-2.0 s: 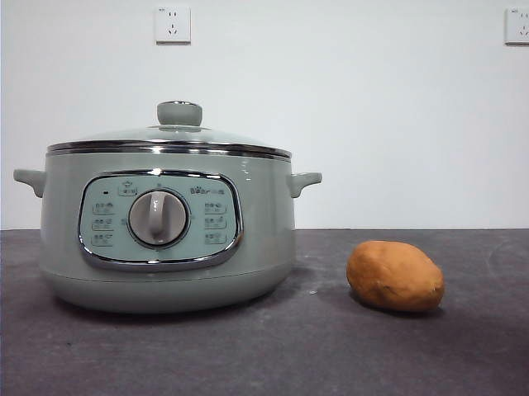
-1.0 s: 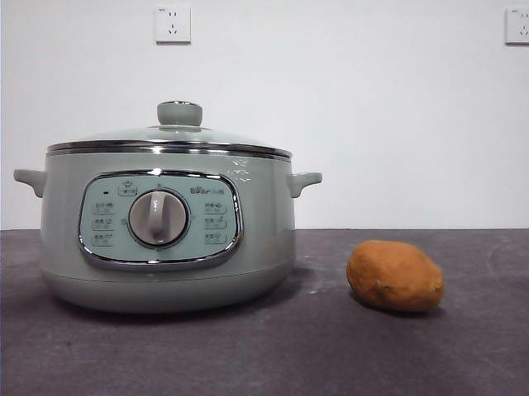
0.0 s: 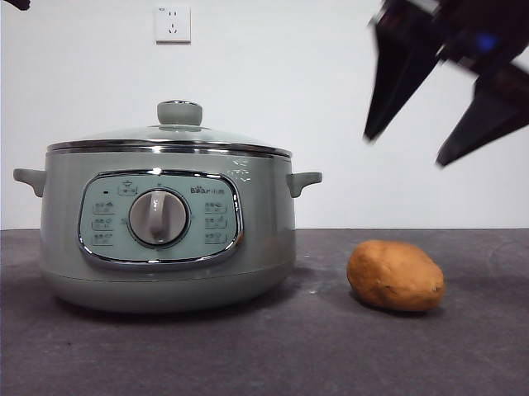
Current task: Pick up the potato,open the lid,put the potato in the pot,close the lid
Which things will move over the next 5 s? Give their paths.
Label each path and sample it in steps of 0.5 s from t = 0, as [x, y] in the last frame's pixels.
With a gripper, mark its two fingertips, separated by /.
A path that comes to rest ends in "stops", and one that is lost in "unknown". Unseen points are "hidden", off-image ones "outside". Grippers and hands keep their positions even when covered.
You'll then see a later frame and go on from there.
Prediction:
orange-brown potato: [395, 276] [395, 276] [413, 251] [452, 152] [459, 149] [443, 141] [326, 61] [200, 161] hidden hidden hidden
glass pot lid with knob: [169, 134] [169, 134] [169, 134] [169, 134] [167, 129] [138, 67] hidden hidden hidden hidden [137, 64]
left gripper: [27, 7]/[50, 0] [27, 7]/[50, 0] [35, 10]/[59, 1] [126, 67]/[162, 38] [158, 117]/[203, 110] [127, 42]/[174, 35] outside outside outside outside [127, 38]/[173, 33]
right gripper: [368, 139]/[441, 164] [344, 277]/[420, 276] [370, 253]/[437, 245] [404, 153]/[478, 150] [410, 150]/[485, 147] [396, 141]/[469, 140] [289, 51]/[353, 66] [168, 159]/[220, 163] [150, 190]/[211, 198] [159, 99]/[225, 115] outside

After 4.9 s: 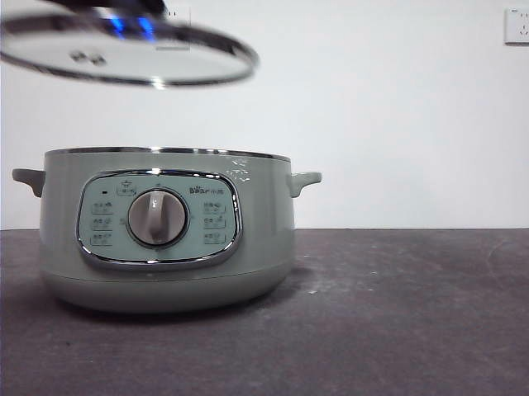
glass pot lid with knob: [127, 46] [160, 109] [170, 134] stops
left gripper: [117, 17]/[164, 12] [152, 91]/[195, 87] [162, 122]/[205, 118] [163, 74]/[206, 64] outside outside outside outside outside outside outside

